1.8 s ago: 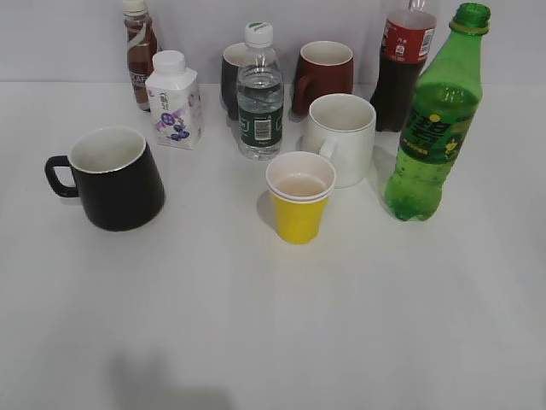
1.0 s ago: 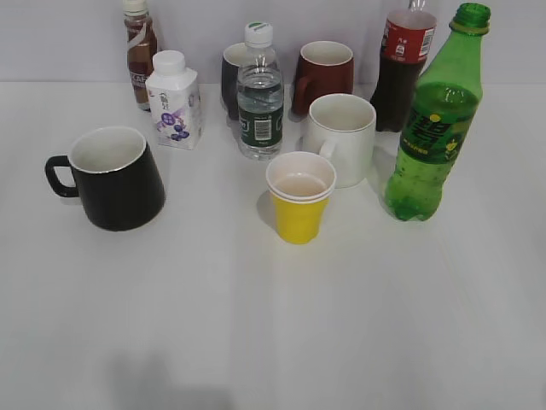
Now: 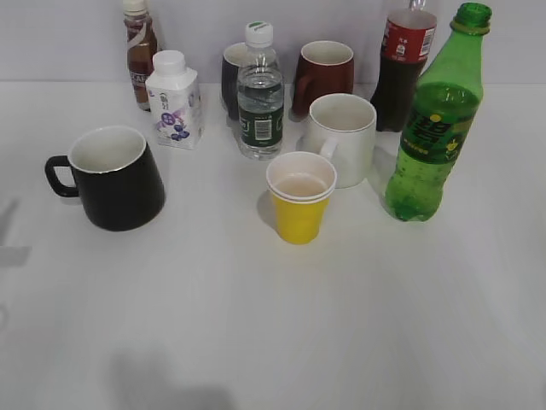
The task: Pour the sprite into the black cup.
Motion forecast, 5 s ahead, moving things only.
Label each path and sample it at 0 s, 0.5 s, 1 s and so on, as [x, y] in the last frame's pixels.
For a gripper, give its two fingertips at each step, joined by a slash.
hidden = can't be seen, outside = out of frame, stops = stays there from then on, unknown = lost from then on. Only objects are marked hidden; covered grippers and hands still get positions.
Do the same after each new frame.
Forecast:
black mug: [112, 178] [112, 178] [112, 178] [112, 178] [113, 176] [109, 173] [99, 126] [98, 115] [101, 123] [141, 130] [196, 135]
green Sprite bottle: [437, 120] [437, 120] [437, 120] [437, 120] [437, 120] [437, 120] [437, 120] [437, 120] [437, 114] [420, 86] [400, 52]
robot's left gripper: outside [12, 195]/[43, 199] [34, 200]/[62, 201] [41, 192]/[68, 193] [62, 164]/[83, 165] [73, 153]/[78, 153] [55, 81]/[60, 82] [51, 76]/[56, 77] [66, 81]/[71, 83] [104, 94]/[109, 96] [161, 74]/[166, 77]
robot's right gripper: outside outside outside outside outside outside outside [460, 163]/[524, 132] [397, 130]/[449, 122] [388, 103]/[421, 85] [368, 75]/[390, 30]

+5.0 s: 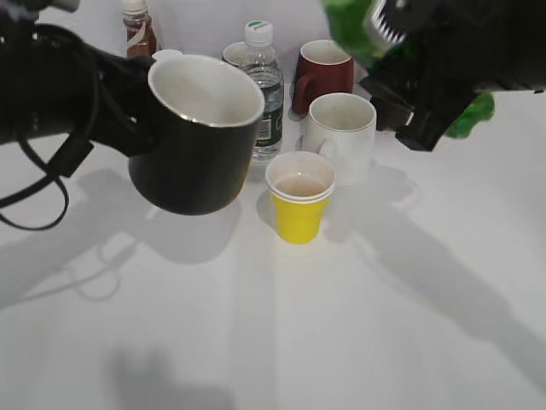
black mug: [195, 134] [207, 142] [219, 150] [229, 160] [233, 165] [233, 167] [230, 165] [215, 144] [174, 129] [124, 143] [129, 172]
green Sprite bottle: [399, 53] [404, 46] [408, 39] [410, 30] [412, 19] [411, 13] [406, 17] [383, 52] [418, 69] [496, 72] [492, 86]
robot's left gripper: [160, 76]/[165, 79] [187, 89]/[192, 92] [190, 92]/[195, 95] [194, 95]/[199, 98] [201, 101]/[206, 104] [201, 101]/[206, 105] [200, 103]/[205, 107] [198, 98]/[203, 101] [150, 47]/[155, 49] [66, 101]/[72, 102] [85, 155]/[89, 155]
robot's right gripper: [370, 74]/[393, 31] [384, 77]/[392, 25] [401, 55]/[401, 1] [400, 45]/outside [404, 32]/outside [404, 19]/outside [400, 29]/outside [381, 89]/[387, 38] [369, 39]/[406, 15] [460, 82]/[500, 77] [442, 89]/[482, 78]

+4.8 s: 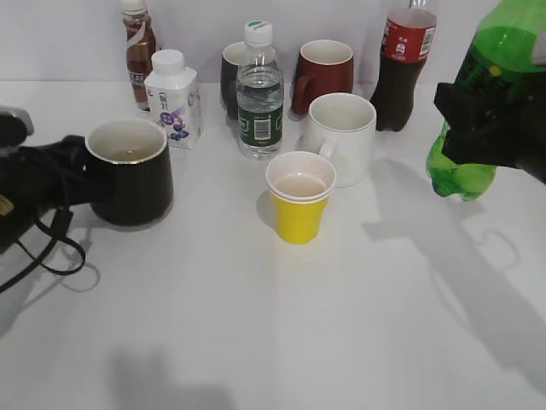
green Sprite bottle: [494, 85] [489, 88] [485, 92] [482, 101] [465, 123] [450, 135] [448, 136] stops
robot's left gripper: [82, 145]/[86, 145] [83, 152]/[93, 152] [78, 151]/[94, 151] [58, 181]/[74, 182] [44, 146]/[62, 147] [34, 132]/[52, 133] [1, 92]/[22, 95] outside outside stops
robot's right gripper: [449, 87]/[489, 78] [441, 88]/[481, 79] [438, 93]/[478, 84] [441, 99]/[480, 94] [421, 137]/[457, 133] [406, 134]/[457, 126] [428, 31]/[490, 21] outside outside outside [317, 78]/outside

